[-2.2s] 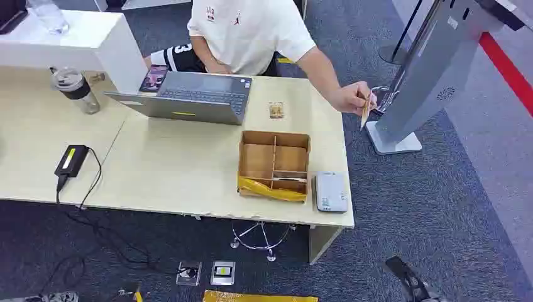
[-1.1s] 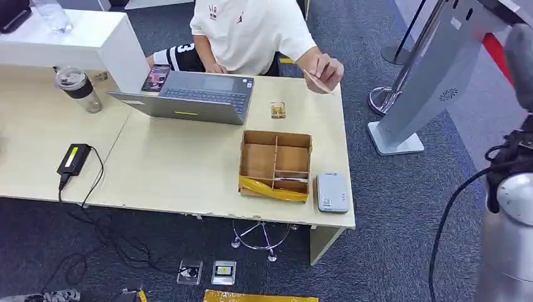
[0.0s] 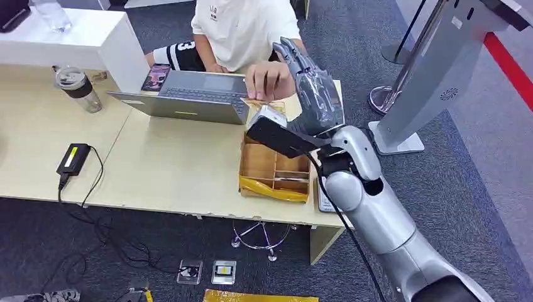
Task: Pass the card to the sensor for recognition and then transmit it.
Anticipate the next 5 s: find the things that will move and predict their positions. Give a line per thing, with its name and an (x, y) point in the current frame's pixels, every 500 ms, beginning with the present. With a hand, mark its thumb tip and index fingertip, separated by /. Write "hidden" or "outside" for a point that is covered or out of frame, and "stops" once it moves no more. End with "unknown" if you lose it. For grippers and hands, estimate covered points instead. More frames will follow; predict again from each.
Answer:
orange printed card: (262, 105) (270, 107) (283, 105) (308, 127) (327, 149) (329, 164) (330, 175) (335, 185) (342, 178) (352, 148) (356, 68)
five-fingered robot hand: (265, 115)/(274, 44) (272, 109)/(273, 68) (287, 107)/(283, 99) (313, 129)/(309, 122) (332, 152)/(329, 146) (336, 166)/(335, 160) (337, 178)/(337, 172) (341, 189)/(341, 182) (347, 182)/(345, 174) (357, 154)/(355, 145) (363, 77)/(358, 63)
human hand on the right: (257, 94)/(252, 98) (264, 98)/(260, 106) (252, 76)/(248, 79) (247, 73)/(244, 71) (285, 116)/(285, 123) (284, 118)/(283, 125) (283, 118)/(282, 126) (282, 119)/(282, 127) (282, 120)/(282, 128) (284, 121)/(284, 130) (284, 98)/(288, 114)

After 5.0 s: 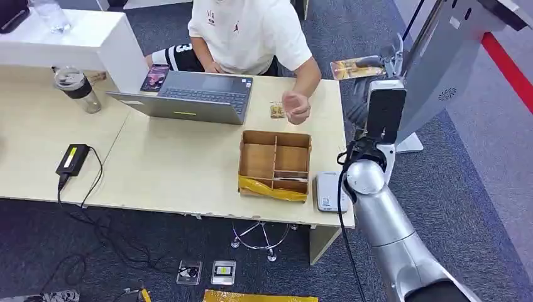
orange printed card: (356, 68) (314, 62) (271, 56) (235, 54) (226, 63) hidden hidden hidden hidden hidden hidden
five-fingered robot hand: (363, 77)/(358, 63) (344, 77)/(348, 51) (326, 77)/(338, 40) (309, 80)/(331, 32) (295, 107)/(322, 53) (261, 179)/(265, 117) (251, 193)/(257, 135) (256, 196)/(263, 141) (263, 198)/(272, 147) (271, 200)/(281, 153) (277, 198)/(284, 156)
human hand on the right: (284, 98)/(288, 114) (267, 82)/(266, 95) (249, 66)/(245, 76) (234, 54)/(227, 62) (228, 62)/(226, 68) (225, 63)/(225, 69) (225, 63)/(224, 69) (228, 59)/(225, 66) stops

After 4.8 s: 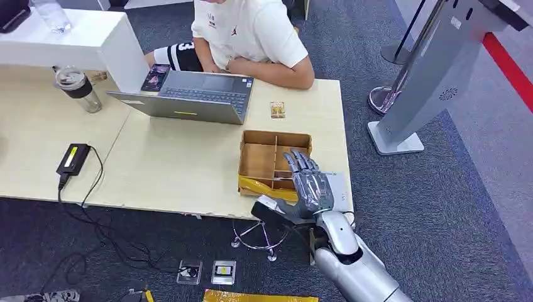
gold printed card: (290, 179) (290, 179) (290, 179) (290, 178) (290, 177) (292, 163) (302, 111) (305, 69) (297, 79) hidden hidden
five-fingered robot hand: (276, 200)/(284, 154) (278, 195)/(284, 160) (280, 191)/(284, 166) (284, 186)/(284, 171) (289, 182)/(285, 175) (293, 167)/(289, 160) (304, 116)/(299, 102) (307, 74)/(303, 59) (304, 89)/(304, 74) (350, 103)/(365, 84) (386, 115)/(414, 91)
human hand on the right: (232, 59)/(228, 66) (231, 59)/(228, 66) (230, 59)/(227, 66) (230, 59)/(227, 66) (230, 59)/(227, 66) (226, 48)/(221, 54) (230, 54)/(231, 52) (263, 88)/(282, 59) (275, 77)/(285, 73) (244, 67)/(243, 65) (219, 59)/(209, 59)

